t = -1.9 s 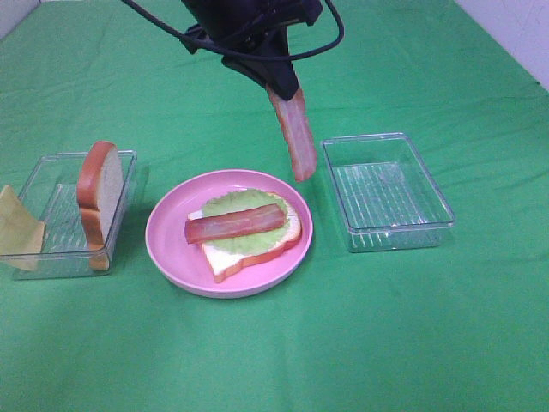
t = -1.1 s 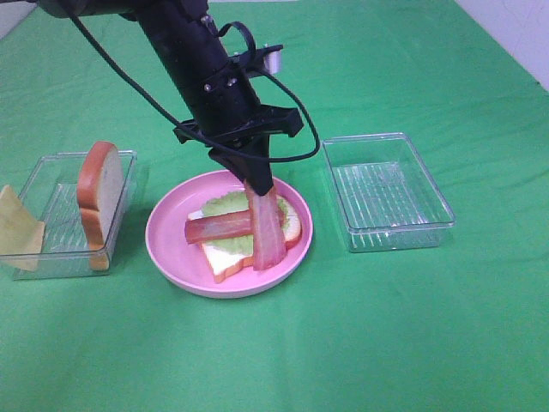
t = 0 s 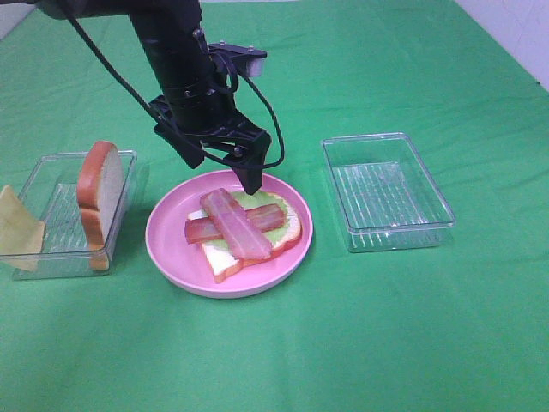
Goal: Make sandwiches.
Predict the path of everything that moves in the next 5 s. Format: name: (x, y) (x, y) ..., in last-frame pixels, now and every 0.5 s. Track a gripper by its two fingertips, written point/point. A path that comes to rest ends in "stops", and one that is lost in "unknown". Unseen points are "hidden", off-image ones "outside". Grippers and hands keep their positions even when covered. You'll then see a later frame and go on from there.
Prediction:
black robot gripper: (194, 168)/(252, 194) (154, 93)/(224, 126) (36, 37)/(111, 69) (0, 110)/(9, 125) (0, 149)/(5, 159) (0, 176)/(24, 185) (0, 206)/(42, 212) (0, 214)/(48, 219) (0, 216)/(26, 218) (3, 217)/(13, 220) (0, 221)/(3, 223)

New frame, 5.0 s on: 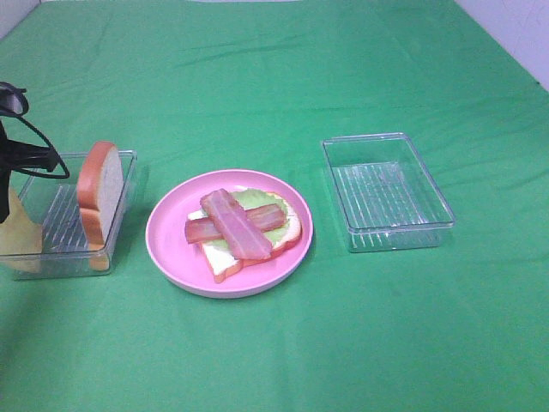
yellow cheese slice: (15, 230) (25, 135) (107, 44) (236, 88) (274, 186) (239, 214) (225, 218) stops
black robot gripper: (0, 221)/(3, 223) (2, 126)/(9, 128) (82, 30)/(90, 32) (213, 75)/(219, 77) (255, 173)/(261, 175) (222, 200)/(229, 202) (197, 188)/(239, 192) (169, 117)/(248, 123) (146, 10)/(233, 18) outside (29, 85)/(123, 91)

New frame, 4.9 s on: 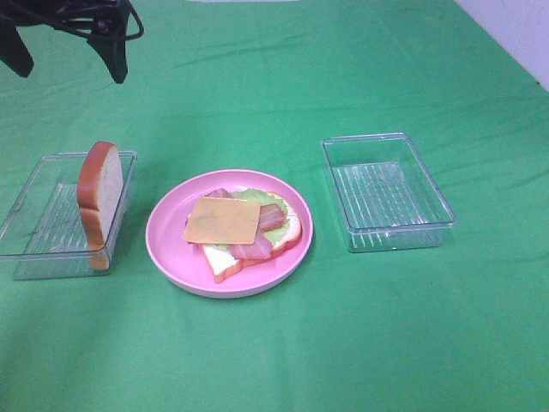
white bread slice: (100, 203) (100, 203) (100, 203) (96, 199) (79, 121) (155, 109) (202, 151) (242, 207) (246, 214) (251, 206) (240, 212)
black robot gripper: (24, 77)/(119, 83) (63, 139)/(151, 140) (70, 194)/(154, 196) (85, 184)/(115, 185) (66, 103)/(95, 106) (142, 91)/(167, 89) (189, 133)/(213, 130) (229, 188)/(252, 185) (233, 197)/(256, 194) (238, 190)/(260, 188) (223, 197)/(245, 193)

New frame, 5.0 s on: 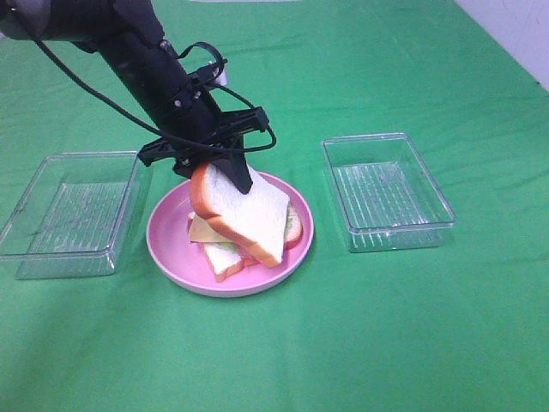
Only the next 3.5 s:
white bread slice: (240, 212) (230, 214) (225, 223) stops
black robot gripper: (223, 197)/(245, 193) (178, 181)/(253, 174) (105, 86)/(189, 96) (0, 92)/(84, 118) outside outside outside outside

